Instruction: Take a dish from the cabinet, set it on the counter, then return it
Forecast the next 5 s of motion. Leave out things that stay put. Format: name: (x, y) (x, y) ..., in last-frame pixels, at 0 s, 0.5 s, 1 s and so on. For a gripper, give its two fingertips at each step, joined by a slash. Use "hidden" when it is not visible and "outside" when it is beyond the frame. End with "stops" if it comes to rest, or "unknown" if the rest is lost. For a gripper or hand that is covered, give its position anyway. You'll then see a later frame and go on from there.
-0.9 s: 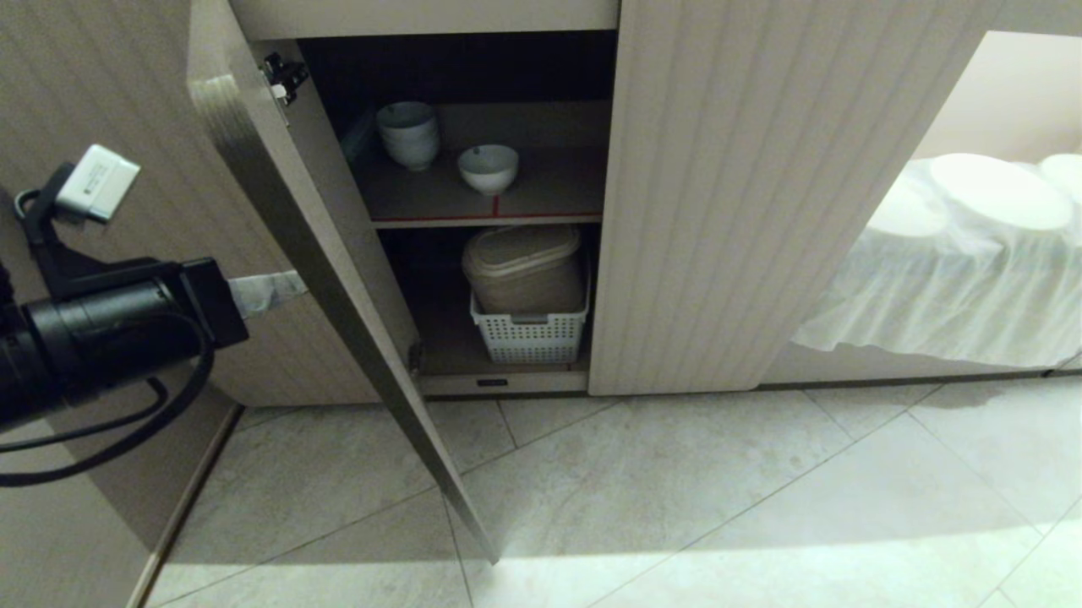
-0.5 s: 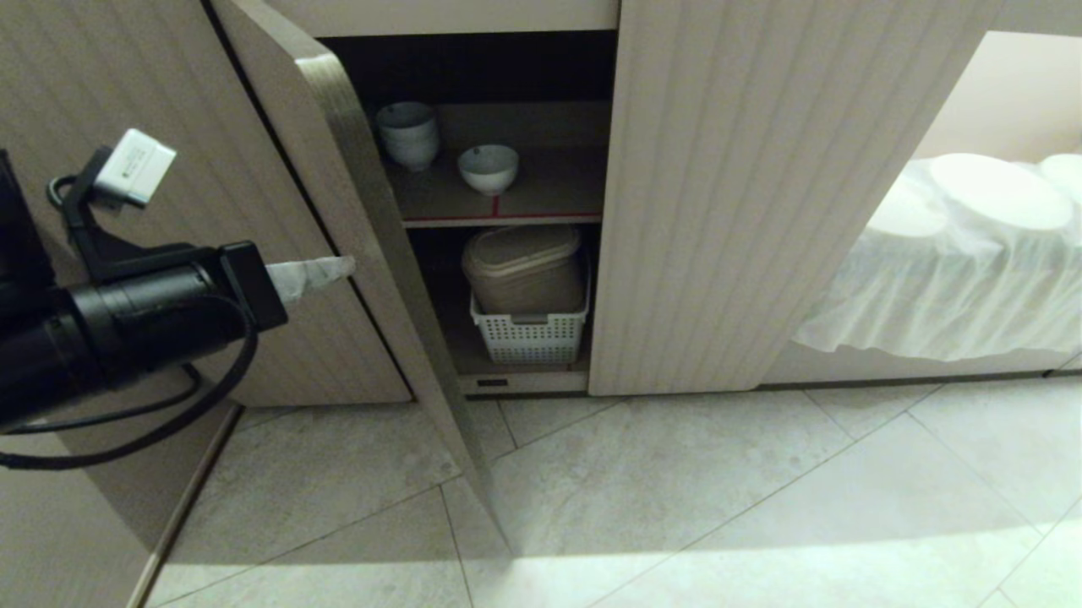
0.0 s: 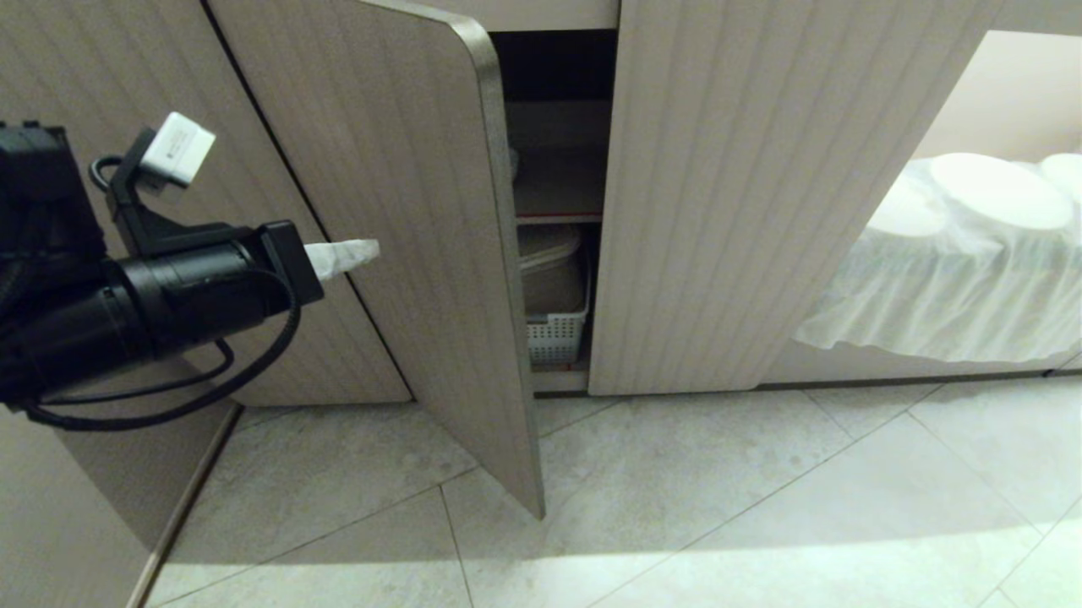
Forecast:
ribbed beige cabinet door: (418, 236) (431, 221) (444, 208) (451, 198) (453, 191) (453, 186) (452, 183) stops
robot's left gripper: (363, 241)/(365, 240) (382, 221)/(384, 220) (417, 200)/(419, 199) (442, 170)/(444, 168) (458, 166)/(460, 165) (474, 157)/(476, 156) (476, 155)/(477, 155) (477, 161)/(479, 160) (460, 162)/(462, 161) (390, 222)/(393, 222) (281, 316)/(284, 316)

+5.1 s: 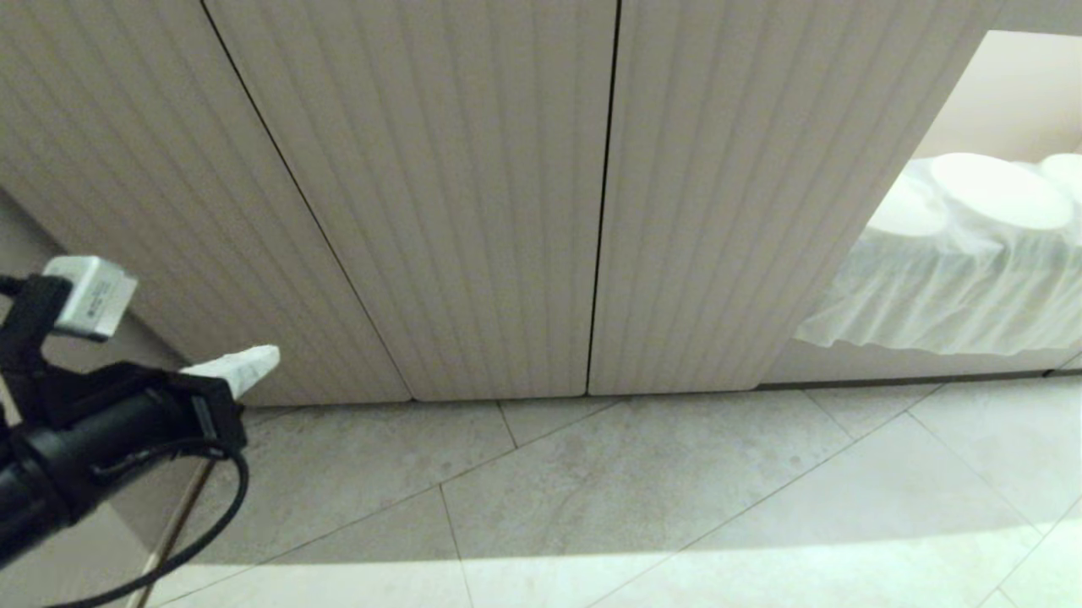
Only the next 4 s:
robot's left gripper: (259, 345)/(262, 345) (179, 472)/(182, 472) (98, 602)/(102, 602) outside outside stops

